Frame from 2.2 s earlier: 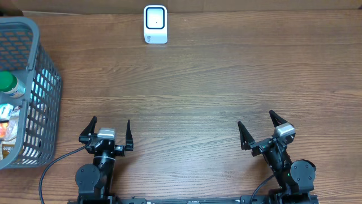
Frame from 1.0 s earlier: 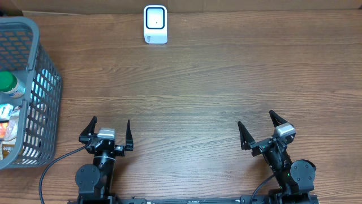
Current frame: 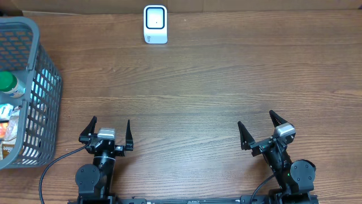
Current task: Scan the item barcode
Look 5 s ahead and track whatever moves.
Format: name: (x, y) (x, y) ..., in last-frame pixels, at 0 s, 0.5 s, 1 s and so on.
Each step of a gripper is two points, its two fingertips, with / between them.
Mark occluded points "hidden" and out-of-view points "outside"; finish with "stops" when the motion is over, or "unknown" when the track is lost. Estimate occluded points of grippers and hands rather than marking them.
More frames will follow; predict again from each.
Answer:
robot's left gripper: (97, 118)/(128, 121) (97, 118)/(128, 121) (97, 118)/(128, 121) (97, 118)/(128, 121) (97, 118)/(128, 121) (97, 118)/(128, 121) (96, 118)/(127, 121) (94, 118)/(126, 120) (87, 94)/(122, 98) (99, 81)/(129, 82) (38, 57)/(74, 43)

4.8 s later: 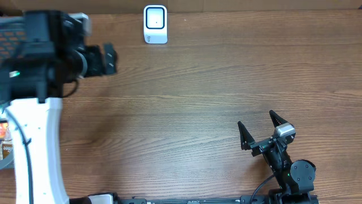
beige and brown snack pouch: (11, 131) (11, 131) (11, 131) (11, 131) (11, 131) (11, 131) (11, 128) (10, 120) (12, 125) (12, 126) (10, 117)
robot's left gripper: (83, 61)/(116, 57) outside/(7, 54) outside outside/(8, 108) outside/(18, 118) (14, 134)/(22, 130) (12, 126)/(12, 126) outside/(2, 114) (6, 134)/(30, 118) (19, 132)/(29, 127) (26, 127)/(26, 127)

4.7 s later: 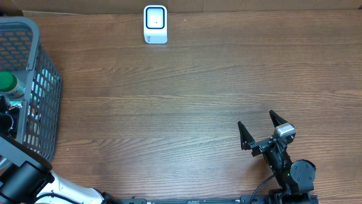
beige and brown snack pouch: (12, 127) (8, 109) (8, 66) (85, 49) (125, 63) (157, 80) (164, 94) (167, 102) (168, 103) stops
robot's left gripper: (23, 129)/(23, 128) (10, 107)/(10, 107) outside (92, 39)/(93, 38) (147, 54)/(148, 54) (162, 74)/(162, 74) (166, 90)/(166, 89) (170, 98)/(170, 98) (169, 97)/(170, 97) (160, 105)/(179, 93) (153, 80)/(179, 71)

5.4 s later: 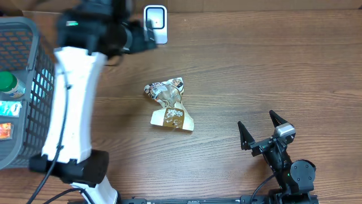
robot's left gripper: (117, 47)/(149, 37) (8, 53)/(37, 27) outside outside outside/(3, 122) outside/(10, 129) outside/(1, 125) outside/(8, 127) (1, 137)/(7, 131) (9, 136)/(9, 136) outside

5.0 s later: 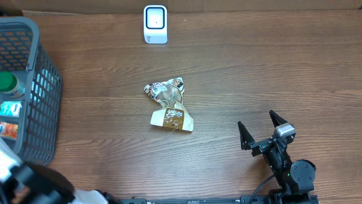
beige and brown snack pouch: (170, 105) (170, 105) (170, 105) (170, 105) (170, 105) (170, 105) (170, 105) (170, 105) (170, 105) (177, 111) (182, 116)
robot's left gripper: outside (10, 71)/(20, 64) outside/(5, 92) (4, 133)/(15, 119) (12, 139)/(24, 125) (17, 134)/(18, 133) (1, 101)/(3, 100) (53, 56)/(55, 55) (132, 87)/(134, 87) (157, 103)/(158, 103) (166, 107)/(167, 107)

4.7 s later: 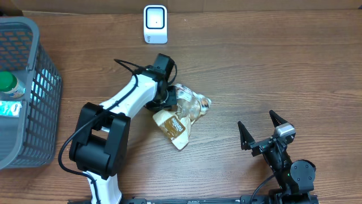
teal tissue packet: (10, 108) (10, 108) (10, 108) hidden hidden (10, 108) (10, 108) hidden hidden hidden (135, 60)
robot's left gripper: (167, 105)/(168, 105) (164, 103)/(166, 103) (155, 88)/(175, 86) (80, 53)/(114, 42) outside/(18, 60) outside/(12, 95) (2, 121)/(17, 102) (10, 119)/(20, 107) (17, 116)/(18, 116) outside (105, 62)/(106, 62)

